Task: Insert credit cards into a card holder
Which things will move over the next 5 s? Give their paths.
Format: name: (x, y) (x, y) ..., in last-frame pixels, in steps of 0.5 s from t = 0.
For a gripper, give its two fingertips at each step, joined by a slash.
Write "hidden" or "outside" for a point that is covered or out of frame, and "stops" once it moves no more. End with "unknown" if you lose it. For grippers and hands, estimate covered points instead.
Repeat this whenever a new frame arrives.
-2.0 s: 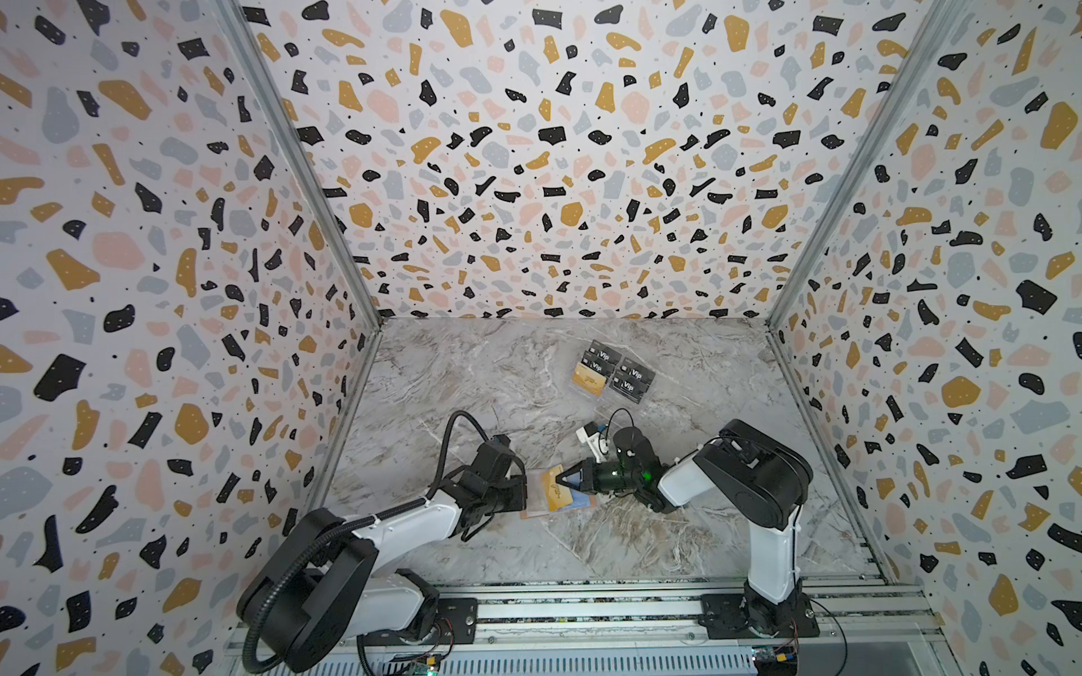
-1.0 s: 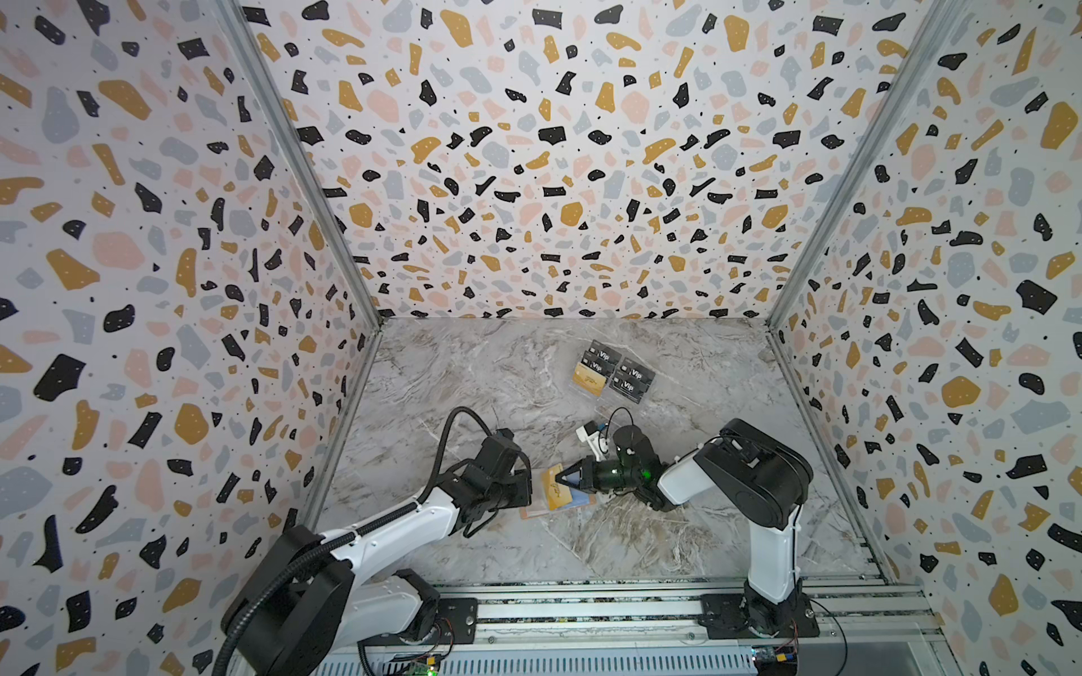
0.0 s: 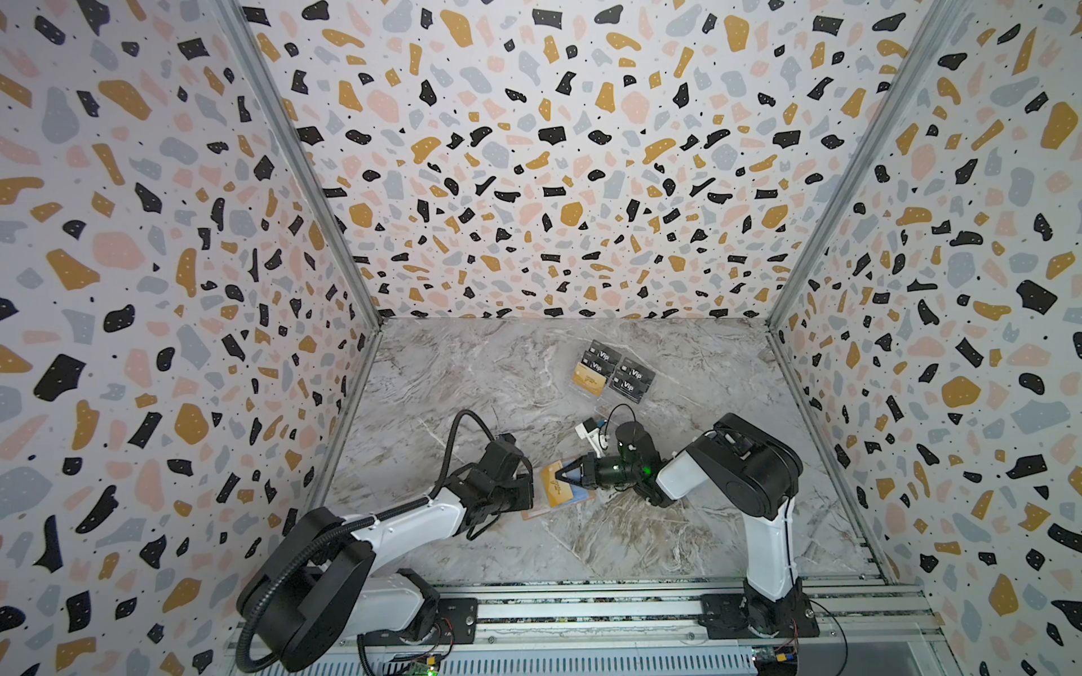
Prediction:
yellow credit card: (556, 483) (556, 483) (555, 483) (556, 483) (552, 483) (550, 483) (549, 483) (546, 484) (539, 489) (532, 494) (527, 498)
right gripper: (555, 473)/(560, 480) (555, 473)/(560, 480) (553, 473)/(559, 480) (552, 473)/(558, 479) (550, 473)/(555, 478) (547, 474)/(552, 479) (545, 474)/(550, 481) (541, 477)/(547, 484) (533, 486)/(541, 496) (524, 495)/(535, 508) (524, 500)/(538, 513)

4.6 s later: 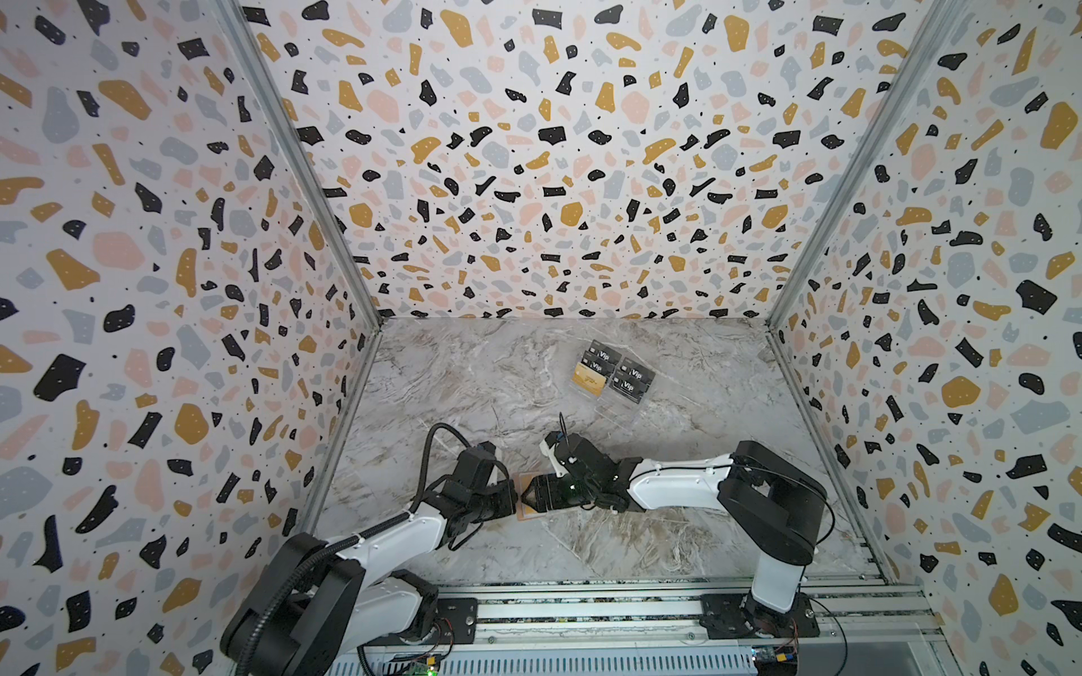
left gripper: (514, 512)/(516, 502) (514, 508)/(516, 498) (515, 507)/(517, 497) (523, 503)/(526, 493) (535, 497)/(540, 486) (545, 493)/(553, 481) (550, 497)/(559, 485) stops
right gripper: (522, 497)/(534, 510) (524, 500)/(539, 513) (523, 500)/(537, 512) (530, 496)/(544, 506) (547, 488)/(556, 496) (561, 483)/(568, 490) (567, 490)/(575, 497) (568, 490)/(577, 497) (569, 490)/(578, 498) (572, 490)/(580, 499) (577, 483)/(586, 492)

